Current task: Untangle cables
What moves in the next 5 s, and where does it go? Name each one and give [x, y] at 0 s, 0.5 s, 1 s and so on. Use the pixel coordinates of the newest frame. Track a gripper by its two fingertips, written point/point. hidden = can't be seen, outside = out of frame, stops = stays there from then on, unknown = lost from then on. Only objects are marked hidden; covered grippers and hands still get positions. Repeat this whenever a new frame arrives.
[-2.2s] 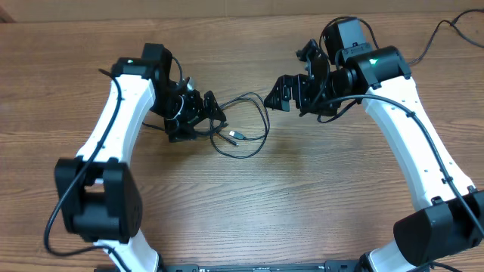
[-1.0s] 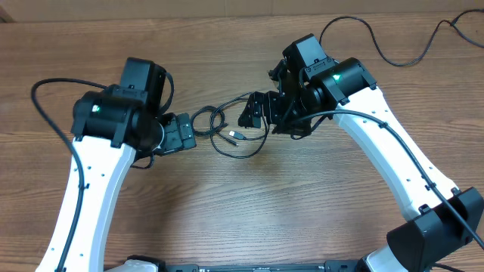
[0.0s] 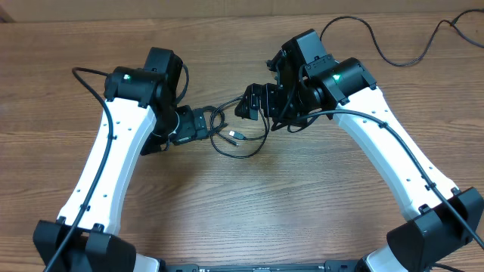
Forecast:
robot's left gripper: [162, 150]/[201, 138] [148, 157]/[193, 147] [157, 182]/[199, 173] [157, 157]/[199, 147] [166, 149]/[205, 141] [163, 147]/[201, 136] [151, 149]/[188, 134] [139, 160]/[173, 140] [124, 163]/[157, 142] [129, 164]/[162, 142] [130, 164]/[162, 142]
robot's right gripper: [239, 114]/[272, 118] [238, 112]/[271, 116] [236, 106]/[269, 110] [235, 103]/[267, 106] [235, 96]/[268, 99] [262, 97]/[300, 103] [248, 110]/[282, 117] [249, 119]/[269, 124] [224, 121]/[245, 128] [219, 124]/[233, 128] [220, 123]/[233, 127]

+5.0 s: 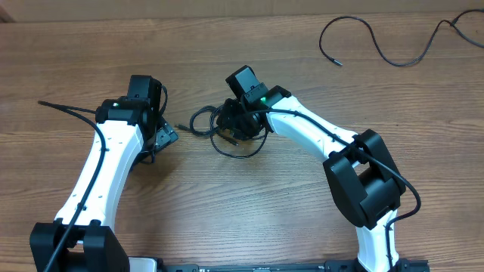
long loose black USB cable: [240, 128] [240, 128] [240, 128] [240, 128] [240, 128] [240, 128] [240, 128] [240, 128] [240, 128] [235, 113] [228, 93]
small coiled black cable: [206, 122] [206, 122] [206, 122] [206, 122] [206, 122] [206, 122] [206, 122] [206, 123] [206, 124] [211, 113] [228, 96]
robot's left gripper: [130, 164]/[162, 142] [156, 164]/[187, 141] [151, 165]/[185, 147] [152, 166]/[186, 148] [157, 169]/[191, 154] [168, 163]/[202, 153] stops
robot's right gripper: [220, 123]/[233, 127] [219, 123]/[230, 126] [220, 121]/[230, 124] [222, 124]/[228, 127] [219, 125]/[225, 127] [219, 124]/[225, 126] [220, 124]/[223, 125] [218, 124]/[224, 126] [221, 129]/[221, 129] [226, 129]/[226, 129] [244, 78]/[244, 78]

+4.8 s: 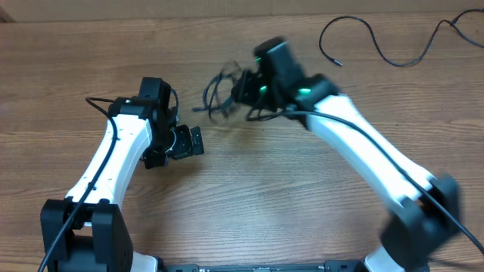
long loose black USB cable: [229, 91] [225, 97] [229, 107] [233, 116] [237, 126] [237, 128] [237, 130] [235, 129] [247, 124] [245, 114] [229, 111]
small coiled black cable: [218, 94] [244, 99] [250, 105] [256, 111] [262, 117] [259, 119] [256, 121] [255, 124] [275, 124] [299, 120] [298, 120]
robot's left gripper: [168, 163]/[202, 152] [168, 162]/[202, 152] [168, 163]/[202, 152] [169, 158]/[203, 146] [196, 142]/[220, 120] [216, 124]/[230, 100] [212, 125]/[225, 98] [215, 118]/[217, 113] [224, 106]/[225, 106] [207, 87]/[207, 87] [158, 79]/[158, 79]
robot's right gripper: [236, 91]/[236, 91] [261, 97]/[261, 97] [242, 97]/[242, 97] [275, 107]/[275, 107] [275, 110]/[275, 110] [272, 110]/[272, 110] [265, 115]/[265, 115] [264, 115]/[264, 115] [289, 117]/[289, 117] [322, 115]/[322, 115] [322, 113]/[326, 115]

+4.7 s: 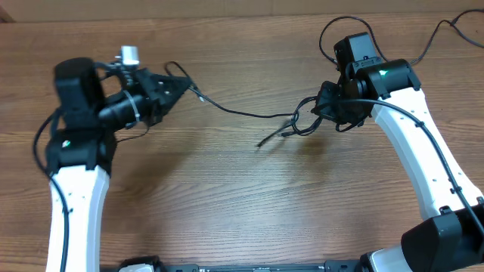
long loose black USB cable: [239, 110] [223, 111] [207, 111] [205, 110] [206, 113] [206, 113] [204, 115] [199, 121] [195, 126] stops
small coiled black cable: [305, 118] [294, 122] [285, 125] [284, 125] [282, 127] [279, 128] [272, 130] [260, 132] [247, 135] [239, 136] [238, 136]
robot's left gripper: [187, 81]/[187, 81] [141, 87]/[141, 87] [139, 81]/[139, 81] [146, 83]/[146, 83] [146, 83]/[146, 83] [148, 85]/[148, 85] [150, 87]/[150, 87] [151, 89]/[151, 88] [150, 90]/[150, 90] [151, 94]/[151, 94] [148, 94]/[148, 94]
robot's right gripper: [324, 114]/[324, 114] [322, 112]/[326, 114] [304, 102]/[323, 109] [270, 108]/[300, 107] [238, 143]/[262, 117] [241, 117]/[265, 91] [236, 111]/[252, 93] [224, 116]/[236, 97] [218, 127]/[226, 109] [218, 133]/[226, 113] [216, 141]/[220, 119]

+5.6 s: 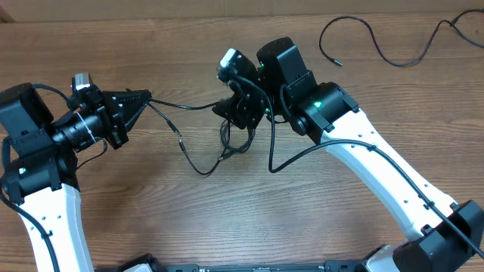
long loose black USB cable: [194, 127] [194, 119] [194, 118] [194, 117] [200, 117] [220, 121] [234, 124] [234, 124] [238, 122] [245, 119] [256, 98]
small coiled black cable: [237, 137] [237, 135] [236, 131] [232, 127] [232, 127] [232, 127] [232, 127] [232, 127] [235, 124] [240, 120] [297, 33]
robot's left gripper: [149, 94]/[149, 94] [149, 94]/[149, 94] [152, 96]/[152, 95] [152, 96]/[152, 95] [158, 99]/[158, 99] [199, 113]/[199, 113] [217, 121]/[217, 121] [217, 120]/[217, 120] [216, 120]/[216, 120] [208, 128]/[209, 128] [204, 128]/[205, 127]
robot's right gripper: [217, 107]/[230, 89] [217, 92]/[231, 80] [223, 67]/[224, 66] [233, 55]/[245, 46] [237, 85]/[273, 82] [255, 76]/[283, 92] [245, 103]/[265, 114] [256, 107]/[270, 114] [261, 112]/[261, 112] [274, 86]/[274, 86] [298, 38]/[298, 38]

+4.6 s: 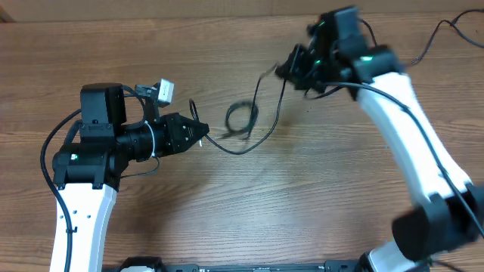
long loose black USB cable: [247, 118] [255, 98] [254, 99] [263, 107] [279, 118] [293, 123] [321, 123] [385, 104] [426, 93] [411, 106] [399, 118]
small coiled black cable: [241, 119] [293, 43] [277, 93] [271, 115] [273, 120] stops
robot's left gripper: [206, 128]/[206, 128] [204, 128]/[205, 128] [203, 128]/[204, 128] [203, 128]/[203, 128] [181, 137]/[199, 126] [175, 143]/[203, 124] [178, 153]/[204, 134] [191, 157]/[218, 141] [194, 156]/[222, 141] stops
robot's right gripper: [279, 70]/[279, 70] [298, 39]/[298, 39] [284, 42]/[284, 42] [293, 46]/[293, 46] [312, 69]/[312, 69] [311, 74]/[311, 74] [349, 64]/[349, 64] [453, 34]/[453, 34] [478, 33]/[478, 33] [437, 65]/[437, 65] [430, 76]/[430, 76]

